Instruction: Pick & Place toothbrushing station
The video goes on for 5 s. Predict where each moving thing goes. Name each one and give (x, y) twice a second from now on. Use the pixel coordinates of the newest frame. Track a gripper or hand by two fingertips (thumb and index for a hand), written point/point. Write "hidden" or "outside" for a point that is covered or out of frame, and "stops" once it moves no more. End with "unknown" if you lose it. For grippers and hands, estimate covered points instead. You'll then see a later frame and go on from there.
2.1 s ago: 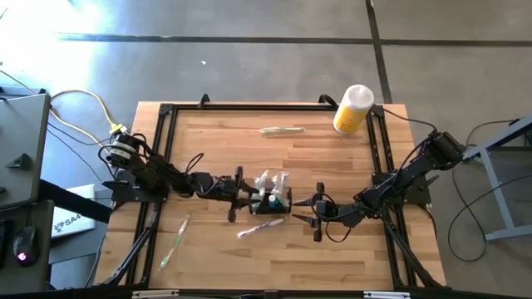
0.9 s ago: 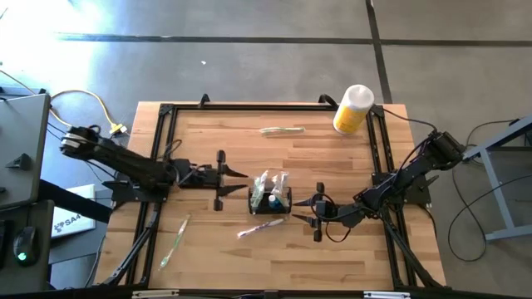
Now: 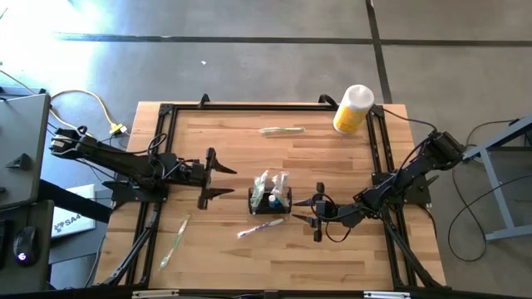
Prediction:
robot's left gripper: (237, 174)/(235, 190) (238, 176)/(234, 195) (236, 189)/(230, 207) (243, 191)/(238, 209) (245, 194)/(240, 211) stops
robot's right gripper: (292, 214)/(293, 205) (298, 209)/(300, 200) (311, 175)/(315, 166) (304, 146)/(308, 138) (307, 135)/(311, 129) (307, 135)/(311, 130) (296, 134)/(299, 128) stops

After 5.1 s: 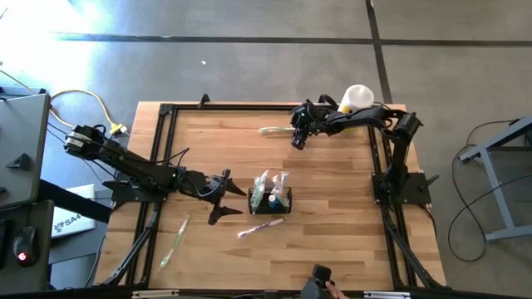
wrapped green toothbrush: (282, 130) (284, 127) (288, 123) (293, 115) (302, 110) (314, 121) (321, 143) (327, 166) (329, 183) (322, 197) (313, 211)
human hand: (327, 291)/(327, 282) (331, 293)/(331, 285) (335, 296)/(335, 291) (336, 297)/(337, 296) outside outside outside outside outside outside outside
robot's right gripper: (294, 133)/(297, 128) (301, 133)/(301, 133) (305, 130)/(305, 129) (309, 123)/(309, 123) (321, 119)/(321, 119) (333, 134)/(334, 133) (335, 156)/(336, 155) (336, 177)/(337, 176) (336, 191)/(337, 190) (331, 199)/(332, 198) (325, 212)/(326, 212)

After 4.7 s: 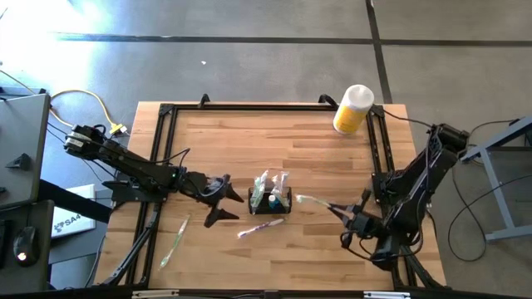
wrapped green toothbrush: (318, 203) (310, 216) (304, 228) (298, 243) (296, 243) (293, 242) (292, 240) (291, 239) (290, 238) (289, 238) (282, 235)
robot's left gripper: (244, 203)/(239, 218) (237, 213)/(233, 226) (233, 233)/(218, 250) (243, 212)/(236, 233) (273, 227)/(269, 247) (284, 232)/(280, 254) (288, 229)/(283, 251) (288, 230)/(284, 249) (286, 238)/(286, 241) stops
robot's right gripper: (329, 205)/(329, 204) (324, 216)/(324, 215) (316, 227)/(317, 226) (307, 239)/(307, 238) (303, 240)/(303, 239) (301, 238)/(300, 237) (300, 236)/(299, 235) (300, 236)/(299, 235) (300, 236)/(300, 235) (299, 236)/(297, 225) (300, 233)/(299, 215)

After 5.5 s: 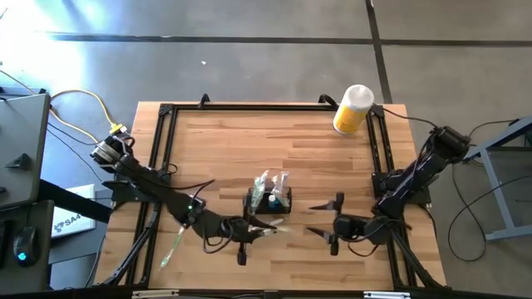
wrapped green toothbrush: (274, 231) (263, 222) (252, 212) (249, 206) (252, 201) (253, 200) stops
robot's left gripper: (277, 231)/(277, 231) (266, 210)/(267, 210) (258, 187)/(258, 187) (257, 184)/(257, 184) (261, 184)/(262, 185) (258, 184)/(258, 184) (256, 187)/(256, 188) (255, 186)/(256, 187) (255, 185)/(256, 186) (254, 181)/(257, 186) (257, 185)/(260, 190)

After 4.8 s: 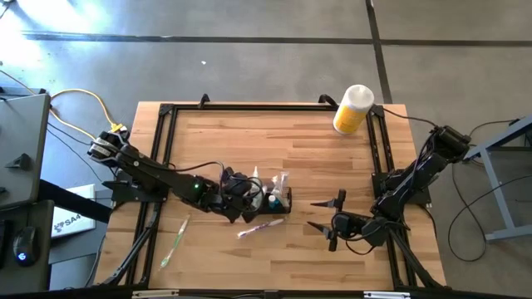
robot's left gripper: (256, 185)/(260, 190) (255, 183)/(258, 188) (250, 180)/(253, 186) (238, 177)/(241, 183) (212, 213)/(213, 220) (208, 241)/(208, 249) (198, 236)/(202, 242) (187, 230)/(192, 235) (182, 228)/(186, 233) stops

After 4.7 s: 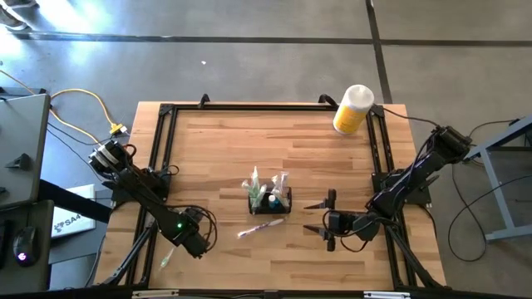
wrapped green toothbrush: (175, 243) (175, 243) (176, 243) (176, 243) hidden hidden (214, 229) (229, 233) (249, 242) (262, 250) (282, 242)
robot's left gripper: (183, 233)/(187, 236) (181, 230)/(185, 234) (182, 229)/(186, 233) (181, 230)/(185, 233) (184, 227)/(186, 229) (188, 227)/(188, 227) (207, 217)/(207, 217) (239, 232)/(239, 233) (255, 253)/(255, 253) (266, 268)/(266, 268) (284, 256)/(284, 256)
robot's right gripper: (303, 225)/(304, 208) (304, 224)/(304, 208) (304, 226)/(304, 210) (304, 226)/(304, 210) (304, 226)/(304, 210) (304, 226)/(304, 210) (304, 226)/(304, 210) (304, 234)/(303, 217) (306, 241)/(303, 224) (310, 255)/(303, 238) (303, 242)/(296, 226)

